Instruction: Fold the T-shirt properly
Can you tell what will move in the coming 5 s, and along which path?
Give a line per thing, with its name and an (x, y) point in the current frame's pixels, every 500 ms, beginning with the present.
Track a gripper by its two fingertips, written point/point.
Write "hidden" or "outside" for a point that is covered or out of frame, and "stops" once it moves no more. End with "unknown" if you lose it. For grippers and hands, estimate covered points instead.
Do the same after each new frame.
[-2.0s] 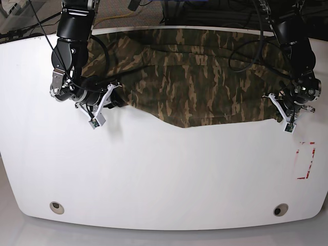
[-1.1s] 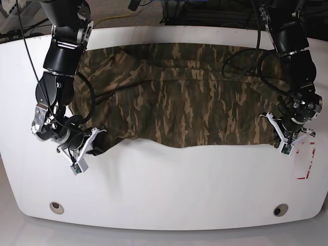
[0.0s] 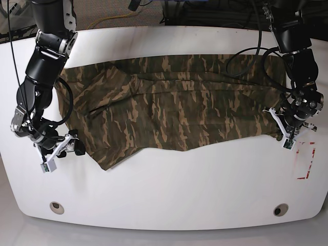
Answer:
camouflage T-shirt: (169, 104) (169, 104) (169, 104) (169, 104) (170, 104) (172, 117) (171, 121) (171, 115) (175, 103) stops
robot's left gripper: (280, 137)/(280, 137) (280, 137)/(280, 137) (280, 137)/(279, 137) (279, 134)/(279, 133) (280, 134)/(279, 134) (282, 153)/(281, 153) (282, 154)/(281, 154) (281, 137)/(281, 137) (287, 119)/(281, 117) (289, 125)/(272, 115) (286, 117)/(269, 107)
robot's right gripper: (81, 152)/(65, 153) (81, 140)/(67, 139) (80, 141)/(66, 139) (101, 152)/(87, 150) (107, 151)/(103, 151) (98, 165)/(97, 165) (87, 164)/(86, 165) (74, 140)/(71, 140) (71, 110)/(59, 111) (81, 139)/(68, 141) (114, 144)/(96, 147)

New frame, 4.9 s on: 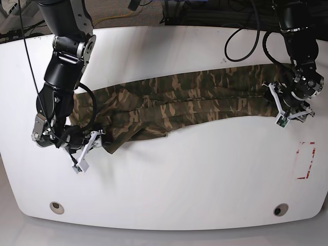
robot's left gripper: (286, 121)/(269, 111) (285, 115)/(269, 105) (283, 109)/(267, 100) stops
robot's right gripper: (108, 143)/(94, 146) (116, 143)/(103, 145) (102, 148)/(102, 148) (92, 116)/(92, 116) (89, 96)/(82, 97) (80, 130)/(67, 132) (111, 150)/(99, 150) (115, 138)/(102, 138) (113, 144)/(112, 144) (96, 138)/(96, 138) (91, 116)/(90, 116)

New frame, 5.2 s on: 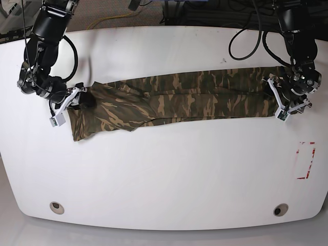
robot's left gripper: (283, 110)/(267, 101) (283, 110)/(267, 101) (283, 112)/(267, 103) (296, 123)/(274, 117) (310, 110)/(293, 112) (310, 120)/(292, 120) (311, 132)/(290, 129) (294, 127)/(278, 122) (287, 124)/(283, 123) (300, 124)/(282, 119) (295, 123)/(279, 119)
robot's right gripper: (92, 107)/(83, 108) (89, 118)/(77, 122) (118, 101)/(105, 105) (115, 104)/(102, 107) (116, 104)/(103, 107) (116, 104)/(103, 107) (116, 104)/(103, 107) (116, 104)/(103, 107) (118, 103)/(105, 106) (118, 103)/(105, 105) (121, 103)/(108, 106)

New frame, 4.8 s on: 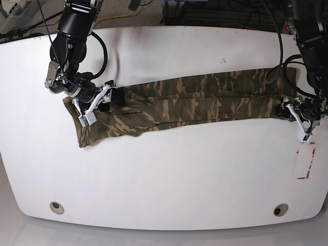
camouflage T-shirt: (178, 104) (179, 104) (179, 104) (181, 104) (181, 104) (182, 105) (184, 105) (186, 105) (188, 103) stops
robot's left gripper: (296, 123)/(278, 119) (293, 127)/(284, 124) (291, 119)/(277, 113) (289, 116)/(273, 106) (290, 110)/(275, 100) (288, 108)/(280, 104) (290, 111)/(290, 111) (293, 104)/(292, 104) (310, 93)/(309, 93) (310, 85)/(298, 79) outside/(313, 85)

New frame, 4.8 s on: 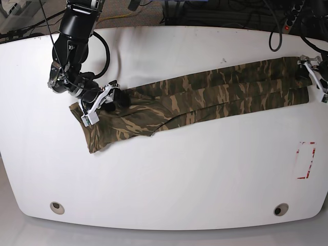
camouflage T-shirt: (188, 101) (188, 101) (188, 101) (185, 102) (180, 105) (174, 107) (167, 108) (161, 109) (159, 109) (160, 108) (162, 108)
robot's left gripper: (317, 90)/(298, 83) (321, 82)/(305, 83) (305, 84)/(291, 87) (293, 90)/(285, 92) (282, 97)/(281, 97) (246, 112)/(246, 111) (218, 124)/(218, 123) (207, 124)/(193, 106) (193, 136)/(176, 111) (241, 118)/(226, 107) (242, 101)/(235, 98)
robot's right gripper: (124, 103)/(112, 104) (124, 103)/(112, 105) (125, 103)/(112, 105) (125, 103)/(112, 105) (125, 103)/(112, 105) (125, 103)/(113, 105) (125, 103)/(113, 105) (125, 103)/(112, 105) (125, 103)/(113, 105) (120, 116)/(110, 118) (81, 142)/(70, 137)

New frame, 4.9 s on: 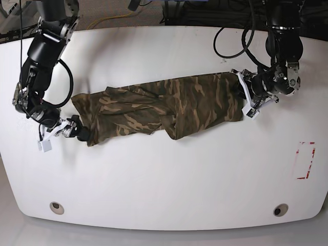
camouflage T-shirt: (161, 108) (163, 108) (164, 109) (158, 112) (150, 116) (169, 115) (170, 117) (170, 118) stops
robot's left gripper: (240, 99)/(234, 96) (240, 107)/(234, 102) (241, 110)/(236, 105) (232, 111)/(227, 105) (214, 111)/(208, 105) (207, 111)/(201, 105) (208, 111)/(202, 105) (218, 124)/(203, 114) (258, 133)/(242, 126) (266, 127)/(251, 116) (215, 122)/(202, 107)
robot's right gripper: (89, 140)/(77, 136) (89, 124)/(78, 119) (112, 118)/(102, 115) (100, 120)/(100, 120) (110, 129)/(108, 129) (162, 126)/(161, 127) (179, 130)/(174, 131) (189, 129)/(175, 134) (191, 131)/(176, 139) (192, 122)/(177, 129) (172, 145)/(156, 153)

